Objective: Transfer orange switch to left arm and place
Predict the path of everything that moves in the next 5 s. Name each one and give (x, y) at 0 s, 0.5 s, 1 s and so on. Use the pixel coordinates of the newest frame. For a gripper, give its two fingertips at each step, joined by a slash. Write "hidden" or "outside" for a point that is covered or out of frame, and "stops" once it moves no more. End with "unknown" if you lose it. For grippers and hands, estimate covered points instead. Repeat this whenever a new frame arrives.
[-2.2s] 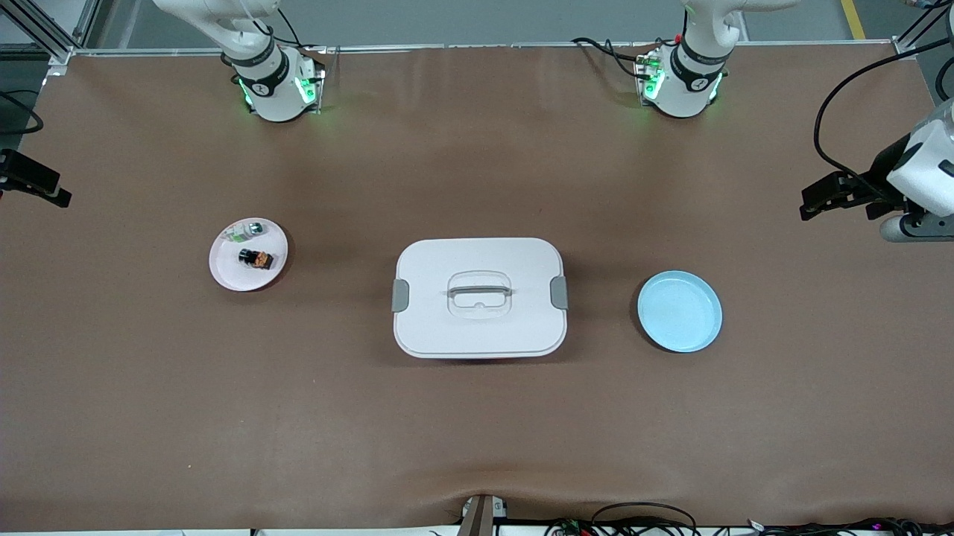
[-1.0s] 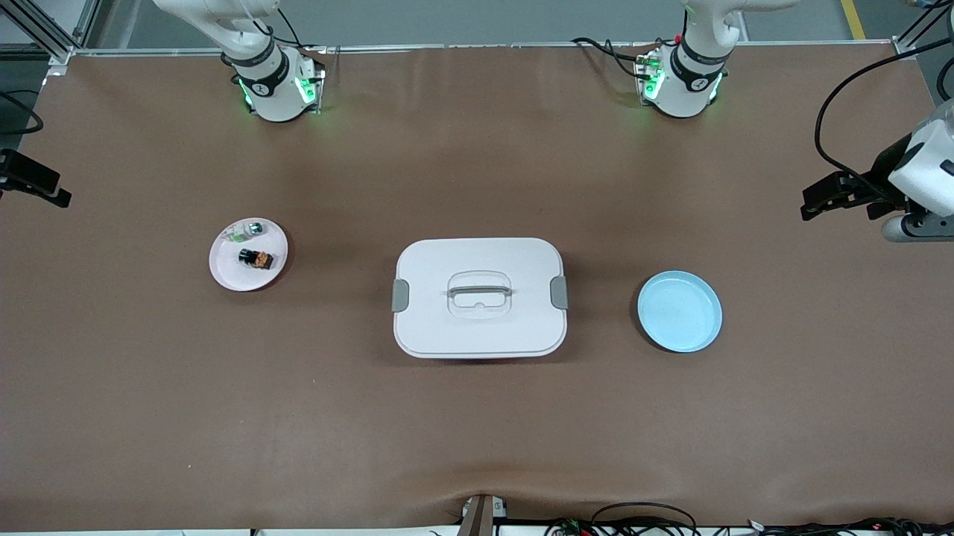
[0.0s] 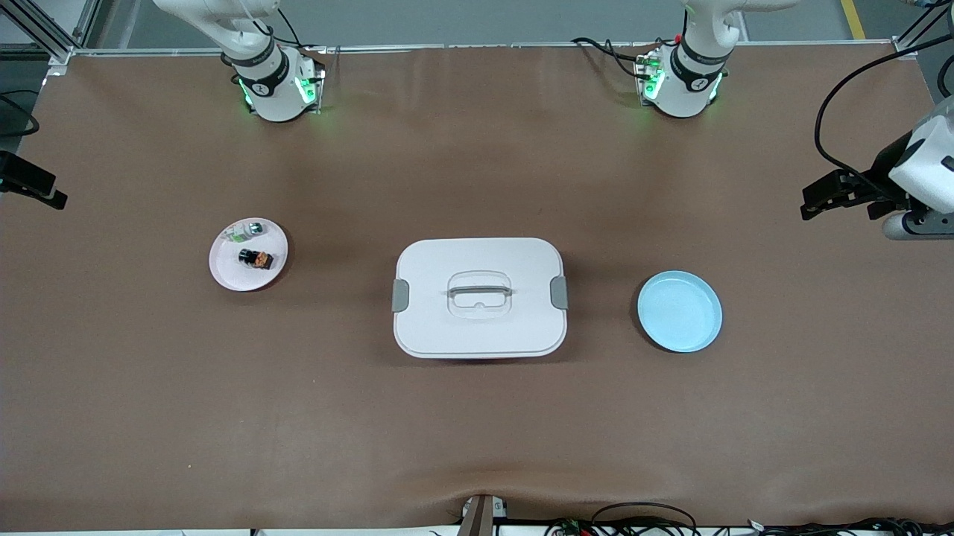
robot's right gripper: outside/(62, 203) (23, 226)/(84, 228) (61, 252)/(117, 254) (100, 265)/(151, 268) (145, 261)/(188, 266) (185, 255)/(224, 261) (219, 253)/(257, 259) (222, 251)/(259, 259) (233, 254)/(268, 265) stops

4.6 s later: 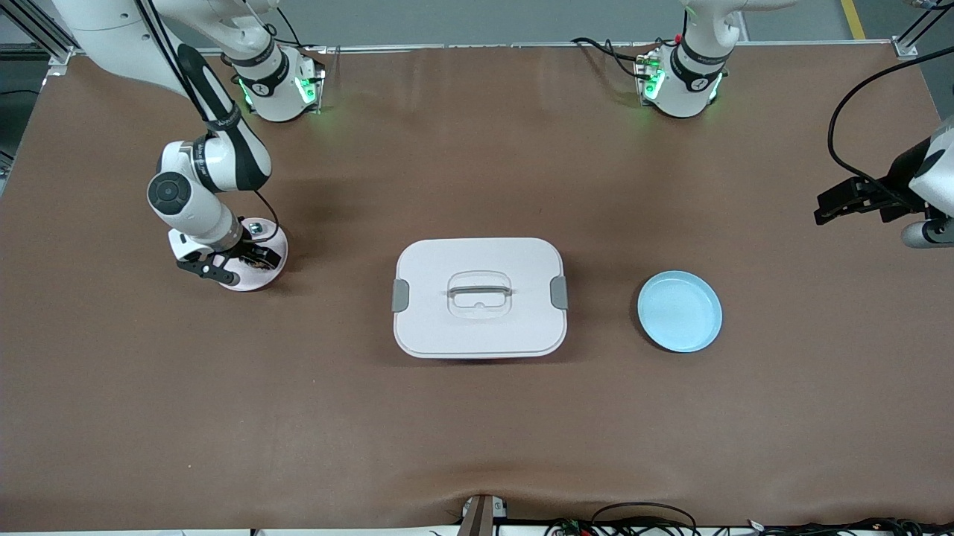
orange and black switch: (255, 259) (256, 258) (258, 257) (292, 255) (324, 244) (401, 262) (465, 267) (509, 262) (541, 259) (555, 257) (559, 260)
robot's left gripper: (819, 220)/(879, 217) (819, 220)/(879, 217) (820, 220)/(880, 218) (820, 220)/(880, 218) (780, 213)/(830, 217) (732, 197)/(764, 211) (683, 225)/(708, 237) (622, 242)/(650, 255) (564, 255)/(595, 268) (558, 254)/(590, 268) (546, 250)/(580, 265)
robot's right gripper: (237, 254)/(271, 265) (242, 256)/(268, 265) (240, 250)/(266, 260) (277, 242)/(301, 261) (313, 223)/(332, 250) (400, 233)/(411, 268) (467, 242)/(472, 281) (513, 238)/(516, 278) (547, 231)/(547, 271) (556, 231)/(557, 271) (563, 234)/(563, 273)

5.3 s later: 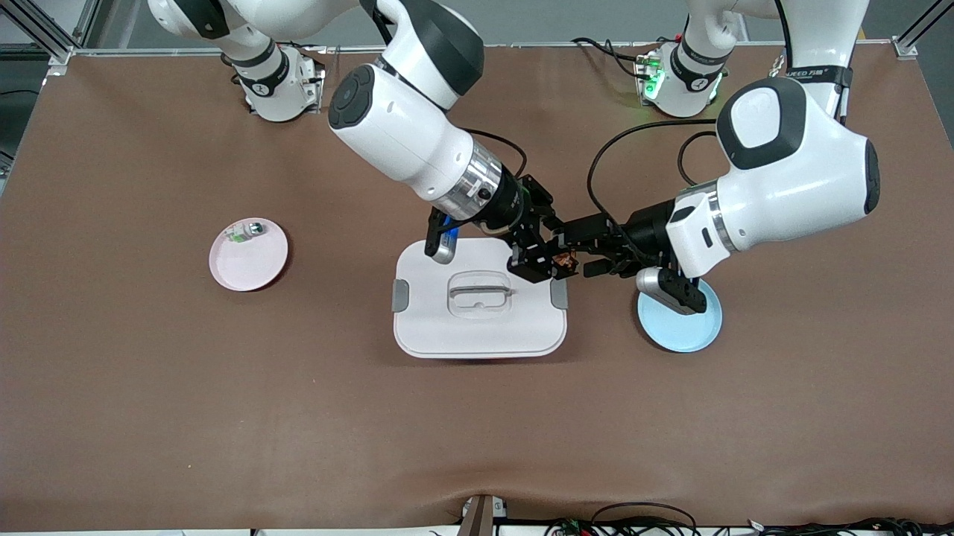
orange and black switch: (560, 262) (562, 266) (563, 267) (582, 266) (629, 254) (682, 233) (734, 212) (757, 211) (743, 254) (711, 278) (696, 295)
robot's left gripper: (549, 250)/(583, 270) (550, 255)/(571, 268) (551, 256)/(564, 265) (560, 261)/(573, 269) (627, 239)/(640, 248) (688, 209)/(703, 217) (734, 196)/(750, 200) (741, 209)/(756, 203) (736, 259)/(745, 247) (711, 288)/(715, 274) (699, 307)/(700, 292)
robot's right gripper: (565, 236)/(565, 275) (566, 239)/(565, 278) (566, 240)/(566, 280) (535, 231)/(543, 281) (418, 232)/(451, 270) (285, 257)/(333, 274) (182, 273)/(238, 272) (112, 264)/(169, 260) (107, 259)/(164, 257) (57, 235)/(118, 235) (26, 221)/(88, 224)

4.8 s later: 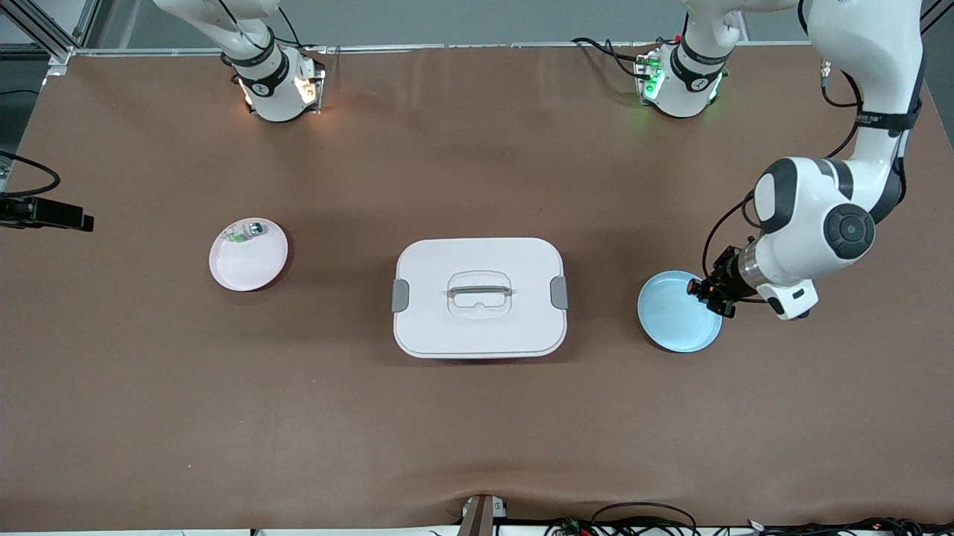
orange and black switch: (701, 290) (690, 302) (684, 307) stops
robot's left gripper: (704, 300)/(706, 285) (693, 313)/(693, 298) (685, 315)/(685, 301) (683, 319)/(682, 305) (689, 332)/(687, 300) (718, 336)/(720, 294) (773, 327)/(794, 287) (806, 323)/(838, 294) (798, 308)/(844, 290) (781, 289)/(830, 274) (792, 275)/(844, 268)
robot's right gripper: (28, 221)/(91, 223) (25, 221)/(88, 224) (15, 226)/(78, 236) (15, 240)/(77, 250) (11, 246)/(74, 253) (20, 226)/(82, 232) (19, 219)/(78, 224) (17, 217)/(78, 219) (28, 213)/(87, 215) stops

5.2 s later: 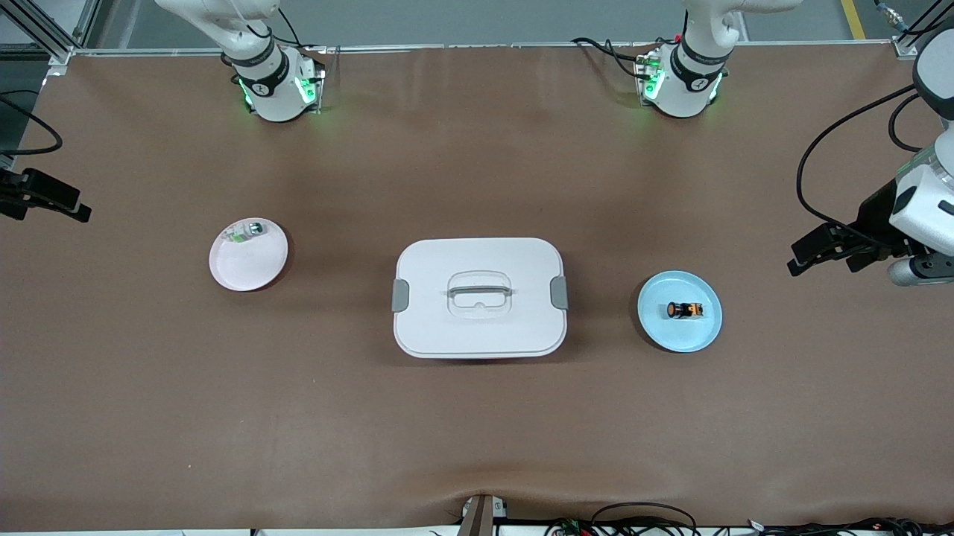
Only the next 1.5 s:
robot's left gripper: (793, 271)/(847, 268) (812, 263)/(872, 261) (816, 263)/(876, 259) (820, 265)/(880, 261)

